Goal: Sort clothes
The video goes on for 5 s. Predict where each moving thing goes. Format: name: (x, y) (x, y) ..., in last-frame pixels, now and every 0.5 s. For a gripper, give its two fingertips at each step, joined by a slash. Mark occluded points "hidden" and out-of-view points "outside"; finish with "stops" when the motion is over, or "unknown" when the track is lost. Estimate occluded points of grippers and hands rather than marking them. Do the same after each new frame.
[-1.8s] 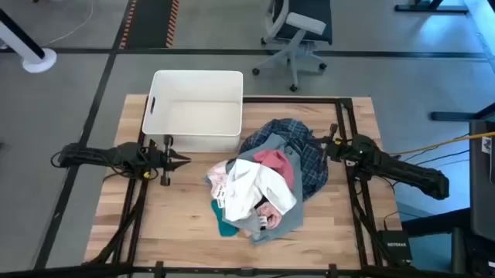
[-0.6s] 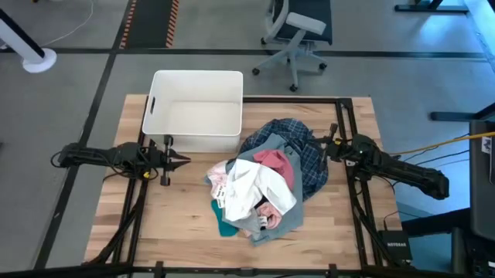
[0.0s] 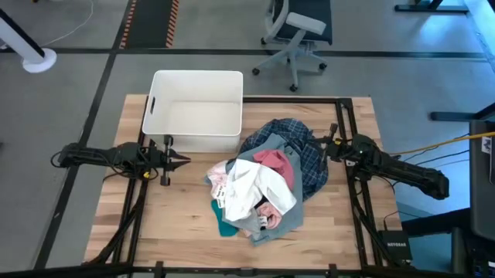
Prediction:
robot's left gripper: (192, 160)/(192, 161) (192, 160)/(192, 161) (192, 160)/(192, 161) (192, 160)/(192, 161) (192, 157)/(191, 158) (213, 165)/(213, 167) (228, 174)/(228, 176) (233, 169)/(233, 175) (233, 176)/(231, 187) (241, 182)/(239, 193) (239, 176)/(239, 187)

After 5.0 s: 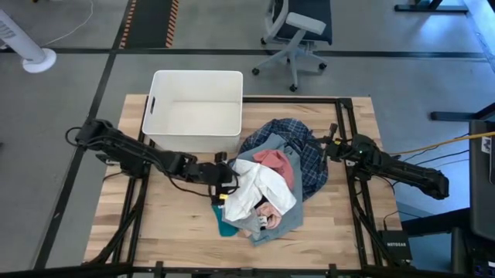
white garment: (256, 188) (256, 188) (256, 188) (253, 183) (246, 169) (227, 135) (208, 102) (204, 102) (207, 115) (208, 120) (209, 120)
robot's left gripper: (239, 176)/(239, 187) (243, 183)/(242, 192) (245, 186)/(245, 187) (253, 179)/(253, 179) (242, 139)/(242, 140) (199, 78)/(199, 78) (187, 49)/(187, 50) (200, 74)/(201, 74) (203, 97)/(204, 97) (204, 100)/(207, 104) (202, 102)/(206, 108)

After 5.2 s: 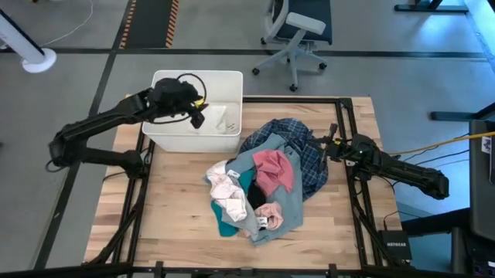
pale pink garment: (226, 191) (226, 191) (226, 191) (226, 191) (227, 192) (221, 182) (222, 156) (212, 104) (195, 92) (188, 107) (189, 116)
robot's left gripper: (203, 99)/(207, 105) (216, 133)/(217, 142) (217, 165)/(217, 174) (218, 172)/(218, 181) (219, 176)/(218, 178) (223, 163)/(223, 163) (221, 131)/(221, 131) (201, 74)/(201, 75) (184, 61)/(184, 61) (176, 78)/(176, 78) (182, 90)/(186, 95)

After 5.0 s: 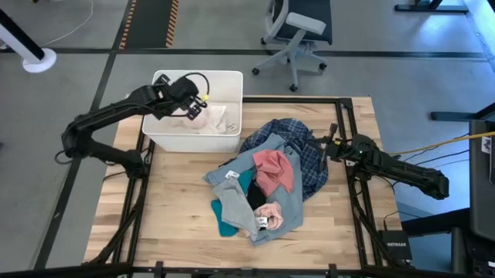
grey garment: (236, 207) (236, 207) (236, 207) (236, 207) (236, 207) (237, 207) (238, 202) (236, 178) (224, 124) (206, 95) (194, 108)
robot's left gripper: (182, 90)/(186, 95) (203, 110)/(207, 118) (224, 145)/(226, 155) (225, 178)/(224, 188) (232, 187)/(231, 197) (236, 186)/(236, 193) (238, 190)/(238, 190) (238, 158)/(238, 158) (216, 97)/(216, 98) (195, 74)/(195, 74) (182, 85)/(182, 85)

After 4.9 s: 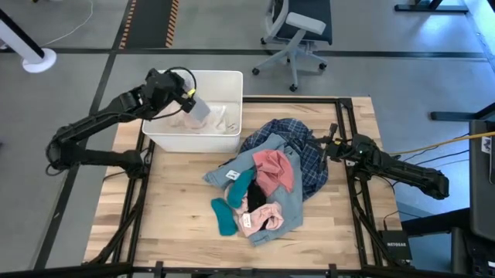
grey garment: (193, 106) (197, 114) (200, 114) stops
robot's left gripper: (182, 82)/(183, 82) (184, 99)/(184, 99) (183, 103)/(188, 108) (193, 104)/(199, 111) (213, 109)/(217, 118) (235, 130)/(236, 140) (248, 133)/(249, 143) (249, 126)/(251, 136) (249, 106)/(252, 116) (248, 103)/(250, 113) (246, 100)/(249, 109)

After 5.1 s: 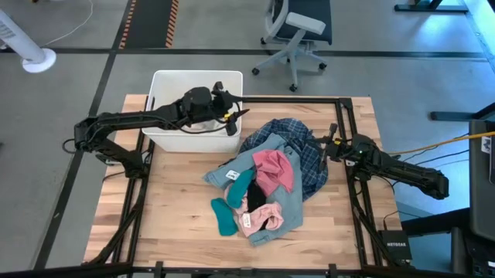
robot's left gripper: (245, 100)/(249, 110) (242, 114)/(244, 123) (251, 125)/(251, 135) (253, 118)/(255, 127) (254, 115)/(256, 125) (255, 115)/(256, 124) (254, 115)/(256, 125) (245, 125)/(247, 134) (249, 137)/(249, 147) (253, 149)/(252, 159) (258, 159)/(256, 169)

